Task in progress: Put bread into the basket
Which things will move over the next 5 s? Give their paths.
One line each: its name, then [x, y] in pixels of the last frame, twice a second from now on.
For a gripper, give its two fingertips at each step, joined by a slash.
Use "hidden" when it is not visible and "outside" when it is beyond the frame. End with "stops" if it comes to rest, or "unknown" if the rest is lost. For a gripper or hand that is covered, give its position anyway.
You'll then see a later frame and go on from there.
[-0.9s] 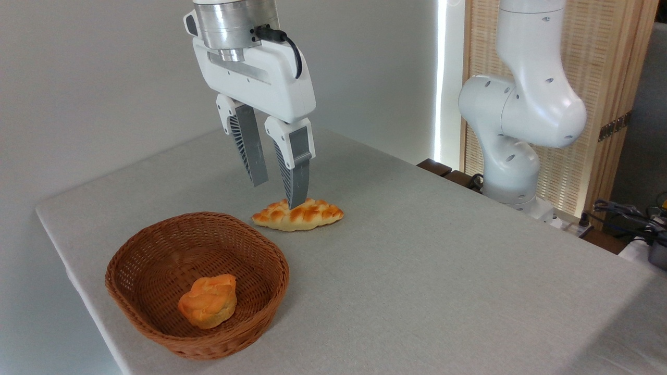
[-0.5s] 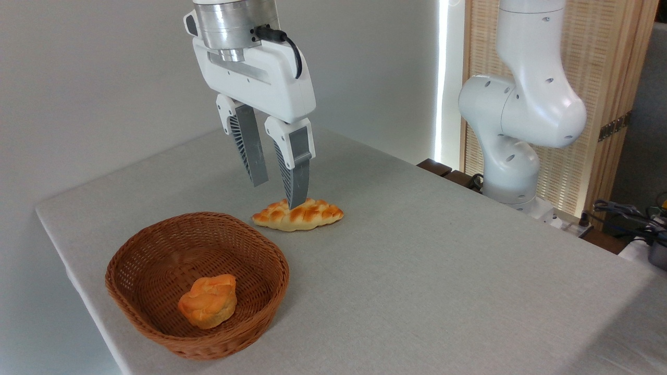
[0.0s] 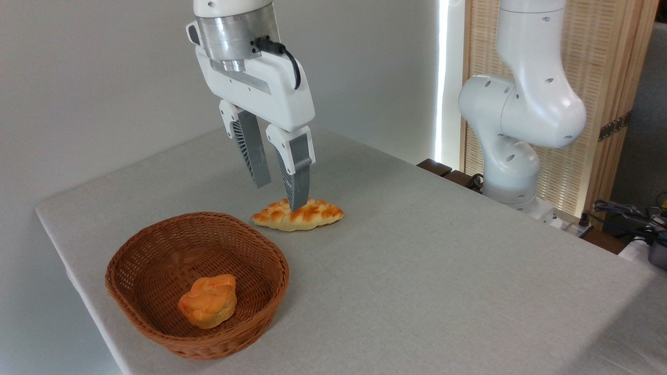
long braided bread: [298, 215] [298, 215] [298, 215] [298, 215] [297, 214] [298, 214] [287, 206] [268, 193] [250, 180] [202, 221] [174, 241]
robot gripper: [262, 186]/[297, 209] [266, 174]/[291, 199] [287, 183]/[293, 204] [295, 200]/[297, 221] [297, 205]/[298, 225] [298, 209]/[299, 226] [287, 201]/[289, 215] [268, 186]/[273, 199] [250, 172]/[257, 183] [200, 211]/[212, 223] [172, 230]/[187, 243]

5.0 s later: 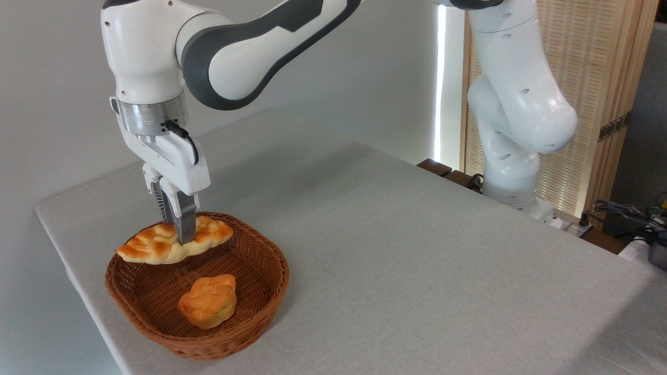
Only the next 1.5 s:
long braided bread: [174, 241] [174, 243] [177, 253] [181, 264]
robot gripper: [172, 230]/[187, 243] [170, 229]/[191, 248] [182, 206]/[210, 228] [195, 184]/[230, 208]

